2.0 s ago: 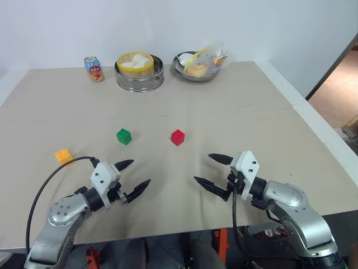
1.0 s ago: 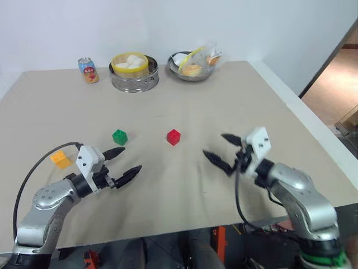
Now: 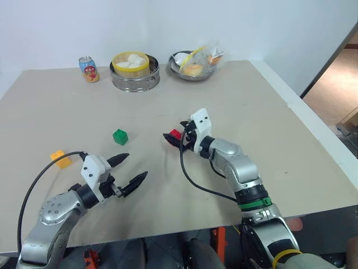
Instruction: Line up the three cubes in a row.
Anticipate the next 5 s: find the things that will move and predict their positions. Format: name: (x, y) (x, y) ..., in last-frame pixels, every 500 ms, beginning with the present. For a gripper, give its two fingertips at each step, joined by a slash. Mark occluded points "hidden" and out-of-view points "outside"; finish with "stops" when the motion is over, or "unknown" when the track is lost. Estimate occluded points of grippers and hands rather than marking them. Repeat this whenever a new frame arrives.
red cube: (175, 137) (174, 137) (178, 142) (184, 156) (184, 165) (184, 169) (183, 173) stops
green cube: (120, 137) (120, 137) (119, 137) (119, 137) (119, 137) (119, 137) (119, 137) (120, 137) (119, 137) (119, 137) (131, 152)
left gripper: (130, 154)/(148, 171) (133, 155)/(150, 173) (134, 155)/(151, 174) (139, 160)/(155, 182) (145, 165)/(158, 190) (146, 167)/(158, 192) (146, 168)/(158, 194) (117, 143)/(136, 159) (107, 127)/(128, 136) (114, 131)/(128, 138) (132, 146)/(141, 156)
right gripper: (180, 123)/(163, 134) (177, 126)/(160, 136) (177, 136)/(168, 143) (177, 150)/(174, 161) (175, 159)/(174, 172) (174, 161)/(174, 179) (172, 164)/(174, 185) (173, 130)/(168, 156) (175, 124)/(166, 150) (179, 118)/(168, 143) (182, 124)/(172, 149)

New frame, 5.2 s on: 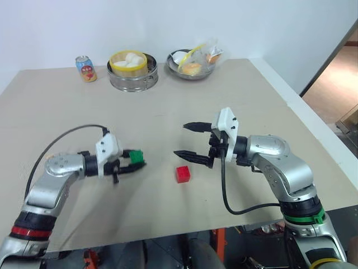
green cube: (136, 157) (145, 172) (151, 175) stops
yellow cube: (58, 161) (58, 160) (58, 160) hidden hidden hidden hidden (60, 158) (75, 164) (99, 174) (118, 181)
left gripper: (139, 151)/(147, 163) (151, 166)/(154, 179) (145, 163)/(150, 175) (113, 147)/(127, 156) (81, 132)/(104, 137) (55, 131)/(84, 131) (53, 140)/(77, 139) (52, 150)/(70, 147) (72, 158)/(85, 159) (105, 168)/(111, 175) (131, 175)/(131, 187)
right gripper: (183, 126)/(173, 152) (181, 138)/(173, 165) (179, 146)/(173, 174) (178, 145)/(172, 172) (177, 143)/(171, 171) (176, 144)/(172, 171) (177, 144)/(172, 171) (178, 145)/(173, 171) (180, 145)/(176, 172) (183, 145)/(179, 172) (186, 146)/(182, 173)

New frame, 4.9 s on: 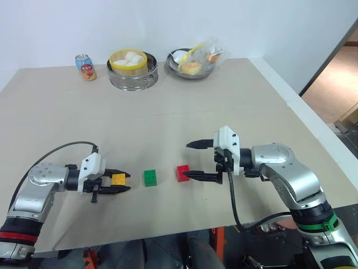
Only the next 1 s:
left gripper: (131, 175)/(131, 188) (129, 172)/(130, 191) (122, 160)/(125, 184)

